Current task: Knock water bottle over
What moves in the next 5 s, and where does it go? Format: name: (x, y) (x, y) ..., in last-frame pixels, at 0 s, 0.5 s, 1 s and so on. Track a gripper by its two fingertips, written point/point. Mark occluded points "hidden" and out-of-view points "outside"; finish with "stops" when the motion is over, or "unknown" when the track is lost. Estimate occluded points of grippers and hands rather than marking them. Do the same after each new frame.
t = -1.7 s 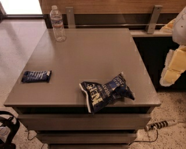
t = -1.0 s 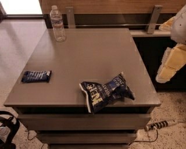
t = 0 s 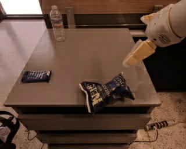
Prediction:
robot gripper with yellow fingers: (126, 65)/(142, 19) (112, 54)/(131, 16) (105, 50)/(125, 16) (99, 52)/(119, 19) (90, 53)/(111, 25) (80, 49)/(103, 23) (71, 45)/(96, 22) (65, 43)/(90, 23) (62, 40)/(88, 23) (62, 38)/(88, 21) (62, 35)/(88, 18)

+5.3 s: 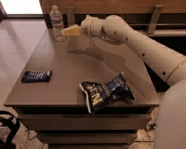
clear plastic water bottle: (58, 24) (58, 24) (58, 24) (58, 24) (58, 24) (58, 24) (58, 24) (57, 25) (57, 25) (58, 24) (64, 23)
robot gripper with yellow fingers: (63, 33)/(87, 16) (59, 30)/(82, 12) (55, 26)/(77, 8) (53, 26)/(74, 9) (50, 26)/(71, 10) (48, 27)/(68, 12) (47, 26)/(64, 13) (49, 23)/(56, 17) (49, 22)/(54, 18) (51, 22)/(55, 18) (57, 21)/(61, 16)

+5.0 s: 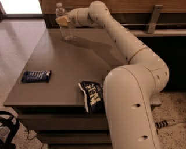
clear plastic water bottle: (64, 23) (70, 21) (71, 22) (72, 23) (72, 24) (72, 27) (71, 31) (69, 35) (68, 38) (68, 39) (68, 40)
robot gripper with yellow fingers: (57, 21)/(61, 16) (62, 20)/(66, 15) (63, 21)/(67, 17) (64, 24)/(68, 18) (63, 25)/(67, 20) (63, 27)/(67, 22) (62, 31)/(66, 26) (61, 36)/(65, 31) (59, 41)/(63, 35) (59, 43)/(62, 37) (59, 44)/(62, 38)

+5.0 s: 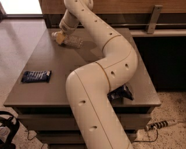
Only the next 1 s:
robot gripper with yellow fingers: (59, 44)/(62, 38) (57, 45)/(63, 36) (53, 47)/(65, 33)

